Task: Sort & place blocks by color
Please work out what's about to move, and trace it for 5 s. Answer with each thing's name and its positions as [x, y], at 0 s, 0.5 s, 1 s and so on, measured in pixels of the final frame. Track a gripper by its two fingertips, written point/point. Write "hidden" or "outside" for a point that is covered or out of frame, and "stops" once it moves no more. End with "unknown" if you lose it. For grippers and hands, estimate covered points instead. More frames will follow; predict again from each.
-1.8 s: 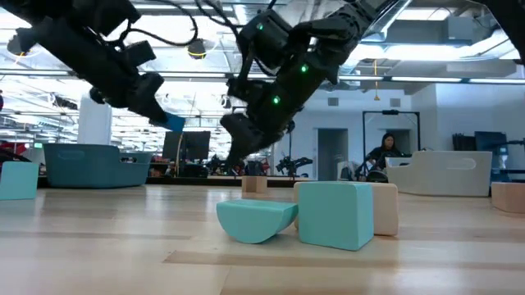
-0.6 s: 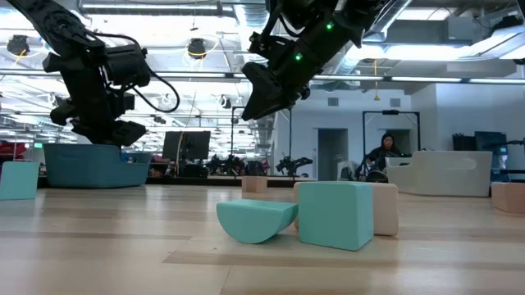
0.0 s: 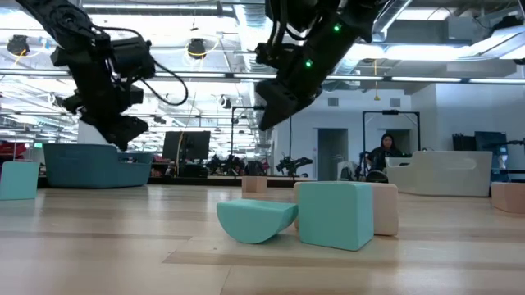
robot's left gripper: [113, 142]/[125, 149] [144, 105]/[156, 107] [207, 93]/[213, 89] [233, 129]/[241, 130] [231, 129]/[239, 130] [229, 144]/[233, 144] [225, 115]/[225, 113] [183, 68]/[164, 62] [191, 59]/[176, 56] [199, 78]/[194, 77] [201, 101]/[198, 103]
robot's right gripper: [261, 131]/[271, 126] [311, 131]/[321, 129] [314, 144]/[323, 145] [327, 181]/[334, 177] [314, 144]/[318, 150] [294, 124]/[298, 132] [293, 134]/[302, 140] [327, 88]/[321, 102] [279, 88]/[286, 93] [255, 143]/[270, 145] [250, 153]/[265, 155]

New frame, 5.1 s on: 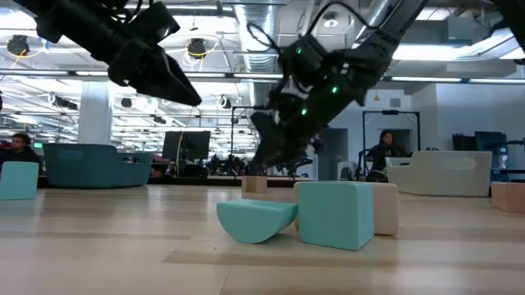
peach arch block: [254, 184] [252, 184] [248, 184] [245, 184] [242, 184] [240, 184] [242, 184] [237, 170] [230, 149] [217, 111] [203, 73]
robot's left gripper: [202, 102]/[200, 104] [209, 92]/[214, 91] [197, 110]/[202, 110] [193, 115]/[198, 115] [184, 124]/[189, 125] [190, 117]/[196, 117] [195, 111]/[201, 111] [191, 116]/[196, 118] [178, 130]/[180, 134] [190, 110]/[183, 115] [204, 67]/[193, 77]
robot's right gripper: [251, 164]/[267, 166] [250, 180]/[265, 182] [255, 181]/[262, 182] [255, 180]/[255, 180] [237, 165]/[248, 167] [239, 177]/[257, 177] [241, 184]/[259, 185] [242, 190]/[253, 190] [235, 149]/[238, 150] [216, 107]/[218, 111] [208, 84]/[209, 90]

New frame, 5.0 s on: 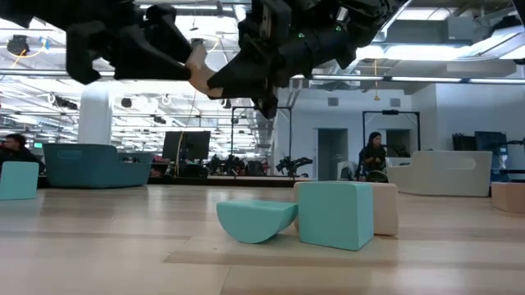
peach arch block: [203, 73] [207, 78] [198, 71] [120, 50] [18, 20] hidden hidden hidden hidden hidden hidden
robot's left gripper: [204, 67]/[193, 77] [221, 78]/[215, 91] [218, 72]/[215, 83] [172, 73]/[170, 74] outside outside outside outside outside [20, 9]/outside [48, 20]/outside
robot's right gripper: [208, 84]/[209, 90] [210, 89]/[211, 95] [207, 83]/[210, 96] [239, 84]/[251, 95] [262, 60]/[273, 73] [332, 74]/[338, 89] [360, 95]/[363, 105] [326, 73]/[324, 87] [490, 123]/[481, 124] outside outside/[489, 181]

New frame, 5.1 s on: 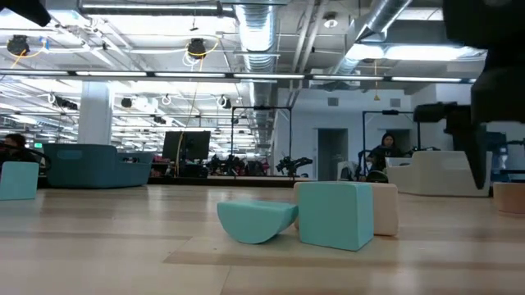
peach block: [511, 197] [417, 157] [361, 133] hidden hidden hidden hidden hidden [120, 13] hidden hidden
robot's left gripper: [48, 20]/outside [65, 28]/[42, 11] [126, 26]/[105, 11] outside outside outside outside outside outside outside outside
robot's right gripper: outside/[484, 186] [511, 213]/[478, 205] [239, 20]/[237, 37] outside outside outside outside outside outside [283, 19]/[286, 43] [342, 72]/[333, 100]

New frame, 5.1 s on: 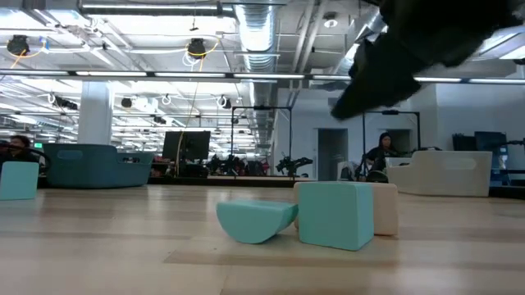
pale peach rectangular block: [346, 208] [342, 209] [331, 208] [265, 158] [204, 98] [187, 67] [187, 62] [62, 44] hidden hidden hidden
robot's left gripper: outside outside outside [80, 27]/outside [156, 60]/[152, 50] [191, 78]/[190, 67] [197, 82]/[196, 77] [126, 81]/[116, 74] outside outside outside
robot's right gripper: [360, 91]/[338, 118] [389, 214]/[355, 209] [324, 212]/[316, 209] [299, 198]/[299, 199] [206, 99]/[208, 102] [197, 84]/[200, 87] [196, 81]/[199, 85] [196, 79]/[206, 93] [135, 72]/[151, 94] [34, 110]/[68, 120] [18, 137]/[50, 134]

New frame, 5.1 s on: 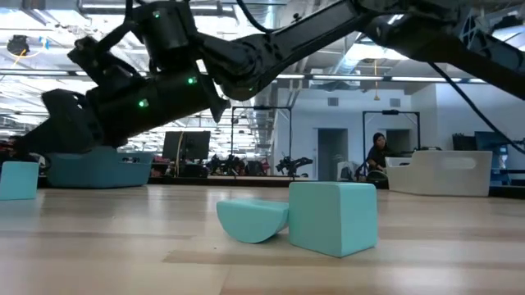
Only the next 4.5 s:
teal rectangular block: [18, 180] [18, 180] [18, 180] [15, 179] [16, 176] [42, 186] [52, 190] stops
robot's right gripper: [19, 141]/[50, 138] [29, 174]/[54, 168] [23, 168]/[45, 164] [25, 164]/[33, 163] [37, 174]/[37, 174] [72, 188]/[72, 188] [110, 200]/[113, 197] [65, 178]/[90, 174] [36, 195]/[73, 189] [35, 184]/[57, 182]

